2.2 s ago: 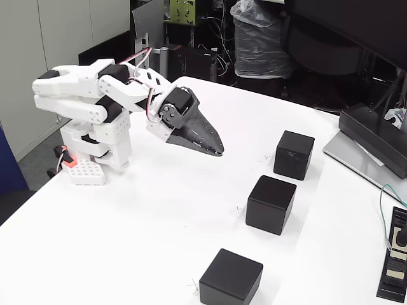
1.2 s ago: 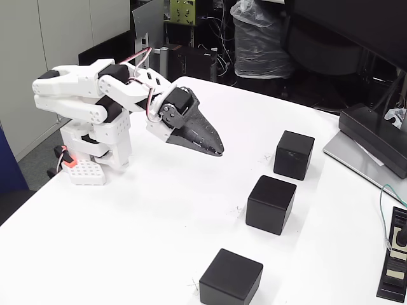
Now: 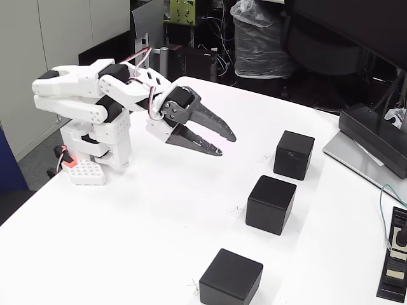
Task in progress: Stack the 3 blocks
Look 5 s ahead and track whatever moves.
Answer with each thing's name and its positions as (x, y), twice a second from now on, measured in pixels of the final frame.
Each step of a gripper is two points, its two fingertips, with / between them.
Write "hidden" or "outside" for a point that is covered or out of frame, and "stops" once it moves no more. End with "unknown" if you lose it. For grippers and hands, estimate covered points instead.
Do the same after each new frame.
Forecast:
black cube: (271, 205) (271, 205) (271, 205) (271, 205) (271, 205) (272, 204) (274, 204) (275, 204) (274, 203) (272, 166) (280, 108)
gripper: (226, 154)/(234, 144) (227, 117)/(240, 94) (240, 105)/(259, 84) (243, 142)/(269, 134) (245, 172)/(279, 171) (251, 192)/(287, 195) (250, 210)/(285, 216) (257, 209)/(285, 213) (257, 208)/(285, 212) (257, 170)/(287, 169) (263, 112)/(292, 106)

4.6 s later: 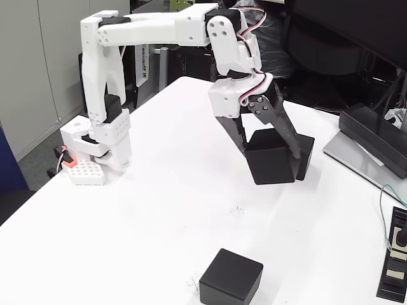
black cube: (271, 156) (282, 96) (283, 96) (287, 111) (294, 120) (300, 128) (301, 132) (300, 129) (297, 126) stops
gripper: (255, 161)/(285, 160) (266, 104)/(294, 97) (269, 103)/(295, 98) (275, 111)/(301, 108) (279, 120)/(304, 117) (283, 138)/(309, 137) (287, 135)/(313, 135) (281, 128)/(306, 127) (279, 127)/(304, 126) (279, 127)/(304, 126) (279, 126)/(309, 125)

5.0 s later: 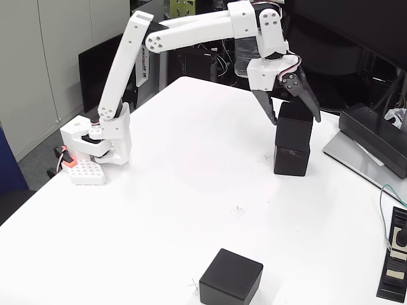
black cube: (231, 281) (231, 281) (231, 281) (231, 281) (231, 281) (232, 281) (238, 284) (237, 284) (237, 284) (242, 289) (244, 289)
gripper: (279, 126)/(309, 125) (277, 123)/(307, 121) (276, 117)/(310, 112) (236, 187)/(281, 186) (188, 243)/(231, 253) (198, 263)/(241, 272) (202, 280)/(242, 290) (205, 284)/(246, 294) (205, 284)/(246, 294) (208, 281)/(250, 290) (213, 270)/(256, 278)

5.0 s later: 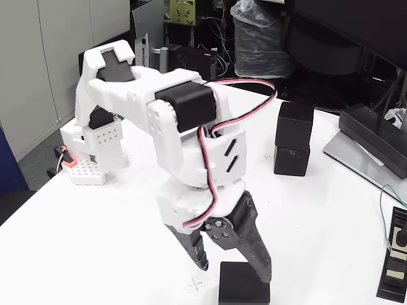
black cube: (244, 289) (244, 289) (244, 289) (244, 289) (242, 289) (233, 290) (235, 289) (230, 272) (242, 224) (280, 128) (303, 63)
gripper: (210, 272)/(253, 280) (228, 259)/(281, 264) (224, 261)/(280, 261) (208, 275)/(260, 276) (206, 283)/(258, 283) (210, 299)/(259, 299) (212, 302)/(247, 302) (203, 283)/(238, 287) (217, 249)/(258, 249) (269, 141)/(308, 123) (290, 70)/(319, 49)

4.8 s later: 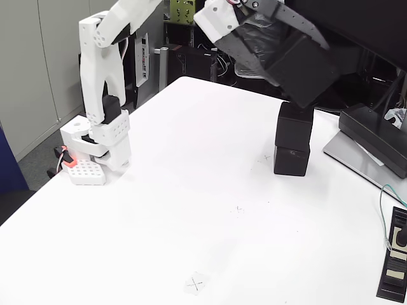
black cube: (303, 71) (302, 51) (287, 71) (283, 78) (284, 88) (289, 88) (290, 90) (293, 92) (296, 95) stops
gripper: (285, 84)/(317, 63) (288, 63)/(313, 46) (273, 80)/(299, 68) (269, 86)/(295, 76) (268, 97)/(294, 89) (274, 96)/(299, 87) (275, 96)/(300, 87) (276, 102)/(302, 94) (276, 102)/(304, 93) (274, 102)/(313, 90) (272, 87)/(312, 72)

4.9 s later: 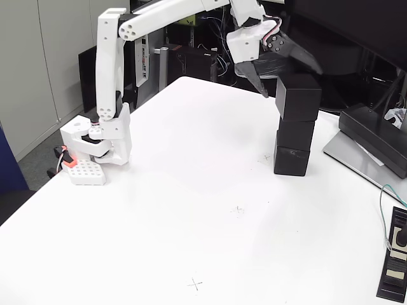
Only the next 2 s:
gripper: (271, 97)/(310, 84) (268, 40)/(300, 15) (236, 21)/(236, 21) (172, 1)/(172, 0) (184, 40)/(184, 40)

